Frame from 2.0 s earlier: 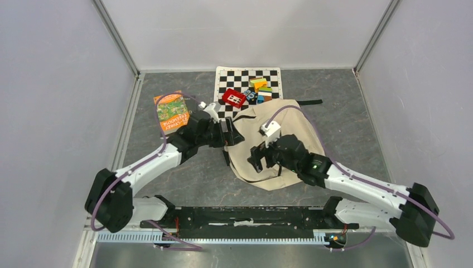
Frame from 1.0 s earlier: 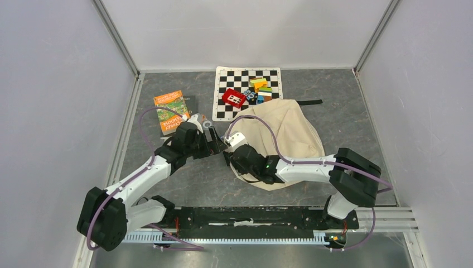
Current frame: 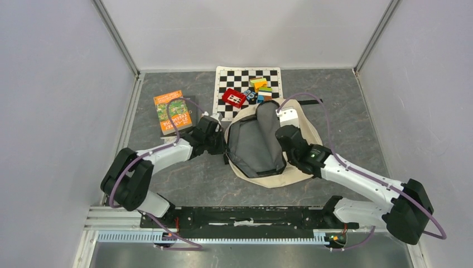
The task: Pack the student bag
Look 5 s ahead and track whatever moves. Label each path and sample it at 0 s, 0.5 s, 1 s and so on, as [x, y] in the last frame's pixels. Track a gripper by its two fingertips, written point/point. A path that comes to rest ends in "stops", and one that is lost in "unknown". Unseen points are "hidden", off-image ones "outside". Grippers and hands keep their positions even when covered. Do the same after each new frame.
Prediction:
orange and green book: [172, 113] [172, 113] [172, 113] [172, 113] [172, 113] [172, 113] [173, 113] [174, 111] [173, 109] [183, 114] [213, 127]
robot's left gripper: [228, 150]/[228, 150] [221, 152]/[221, 152] [225, 151]/[225, 151] [226, 150]/[226, 150] [207, 144]/[225, 142] [169, 128]/[187, 119] [153, 123]/[166, 111] [164, 110]/[168, 105] [162, 105]/[165, 103] [171, 107]/[174, 105] [209, 121]/[212, 120]
robot's right gripper: [289, 134]/[289, 134] [302, 141]/[302, 141] [292, 142]/[312, 138] [272, 138]/[291, 130] [260, 149]/[278, 139] [261, 150]/[279, 140] [258, 152]/[276, 141] [258, 153]/[275, 141] [258, 153]/[275, 142] [266, 150]/[285, 140] [286, 143]/[305, 137]

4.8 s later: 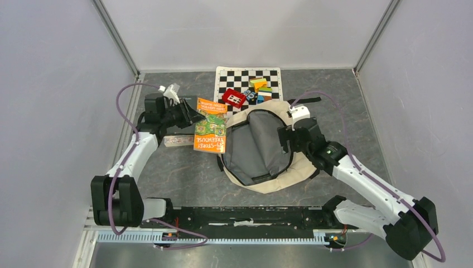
orange and green book: [211, 126] [217, 130] [228, 143] [239, 150] [249, 149] [257, 144] [266, 142] [274, 143] [277, 143] [281, 144] [283, 144]
robot's left gripper: [202, 118]/[204, 117] [212, 123]/[214, 122] [216, 131]/[219, 130] [234, 144]/[236, 142] [239, 143]/[241, 141] [249, 136]/[251, 134] [258, 135]/[260, 132] [275, 132]/[277, 130] [265, 137]/[277, 131] [232, 124]/[249, 121] [167, 132]/[181, 120]
robot's right gripper: [282, 142]/[303, 135] [288, 143]/[299, 140] [291, 139]/[291, 139] [292, 124]/[292, 124] [289, 123]/[289, 123] [287, 122]/[287, 122] [286, 122]/[286, 122] [285, 123]/[285, 123] [287, 121]/[287, 121] [300, 132]/[300, 132] [300, 141]/[313, 142]

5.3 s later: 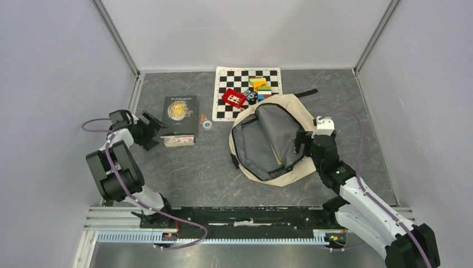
black book with gold moon: [180, 115] [180, 115] [180, 113] [181, 111] [196, 112] [228, 123] [244, 140] [245, 151] [245, 155] [251, 149] [244, 139]
robot's left gripper: [160, 141]/[169, 126] [165, 136]/[170, 126] [165, 125]/[166, 123] [163, 122]/[164, 120] [171, 120]/[172, 118] [210, 117]/[211, 115] [223, 123]/[225, 122] [228, 131]/[229, 131] [232, 133]/[233, 133] [218, 118]/[230, 124] [214, 128]/[223, 131]
robot's right gripper: [296, 139]/[317, 139] [293, 138]/[314, 137] [293, 138]/[314, 137] [294, 136]/[315, 135] [292, 131]/[314, 129] [273, 131]/[289, 127] [264, 144]/[277, 132] [255, 144]/[262, 127] [249, 154]/[249, 149] [255, 149]/[255, 146] [253, 136]/[254, 135]

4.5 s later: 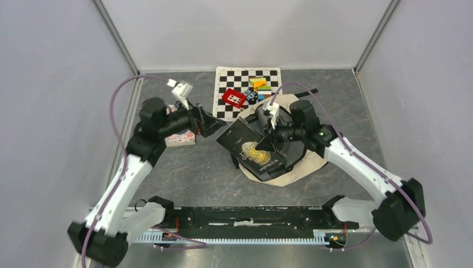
black book with gold moon: [252, 148] [244, 139] [234, 139] [234, 146] [231, 160] [231, 164] [234, 162] [248, 152] [257, 148] [263, 145] [269, 137]
robot's left gripper: [214, 115]/[226, 122] [215, 130]/[223, 133] [218, 136]/[219, 137] [218, 141]/[218, 141] [217, 156]/[217, 155] [218, 160]/[219, 159] [221, 157]/[222, 156] [234, 148]/[235, 147] [247, 141]/[248, 140] [249, 141]/[250, 140] [258, 132]/[259, 130]
robot's right gripper: [256, 147]/[257, 144] [252, 136]/[253, 134] [244, 140]/[244, 139] [247, 128]/[257, 119] [288, 125]/[309, 122] [297, 132]/[311, 130] [296, 126]/[296, 126] [305, 114]/[305, 114] [306, 113]/[306, 113] [308, 109]/[308, 109] [309, 109]/[309, 109]

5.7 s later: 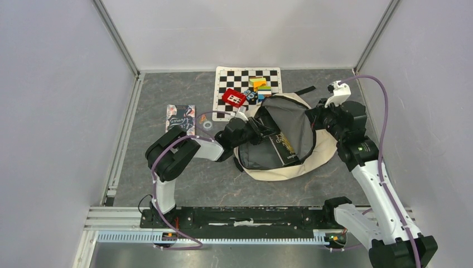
floral Little Women book: [180, 125] [180, 125] [180, 125] [180, 125] [181, 125] [182, 125] [187, 127] [198, 136] [204, 148] [208, 150] [208, 149]
small clear tape roll: [207, 125] [207, 125] hidden [207, 125] [207, 125] [207, 125] [208, 125] [215, 127] [220, 132] stops
robot's left gripper: [274, 133]/[276, 131] [268, 138]/[278, 132] [249, 129]/[265, 126] [177, 127]/[193, 118] [161, 139]/[176, 127] [169, 138]/[177, 132] [177, 132]/[177, 132] [186, 142]/[186, 142] [192, 149]/[192, 149] stops
robot's right gripper: [308, 110]/[308, 110] [310, 112]/[310, 112] [317, 121]/[318, 121] [310, 122]/[333, 122] [308, 117]/[332, 115] [306, 118]/[329, 115] [305, 119]/[328, 116] [285, 124]/[304, 118] [243, 143]/[259, 136] [225, 156]/[238, 155] [216, 156]/[227, 159]

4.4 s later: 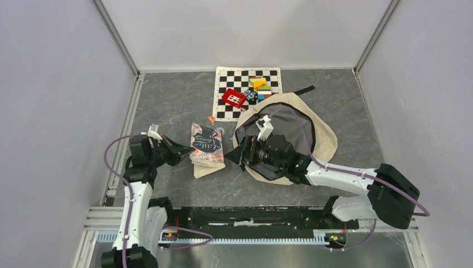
floral Little Women book: [208, 150] [208, 150] [207, 148] [207, 147] [207, 144] [211, 143] [225, 128] [225, 127] [220, 133] [216, 137] [216, 138]
robot's left gripper: [193, 149]/[193, 149] [195, 149]/[195, 149] [194, 147]/[194, 147] [194, 143]/[194, 143] [193, 140]/[193, 140] [196, 143]/[196, 143] [197, 152]/[201, 144] [199, 147]/[206, 141] [212, 146]/[218, 144] [215, 146]/[217, 146] [216, 148]/[216, 149]
robot's right gripper: [226, 154]/[239, 152] [218, 158]/[230, 161] [212, 156]/[223, 160] [209, 154]/[218, 161] [212, 153]/[217, 163] [213, 154]/[216, 163] [224, 149]/[226, 151] [236, 145]/[240, 144] [233, 156]/[235, 154] stops

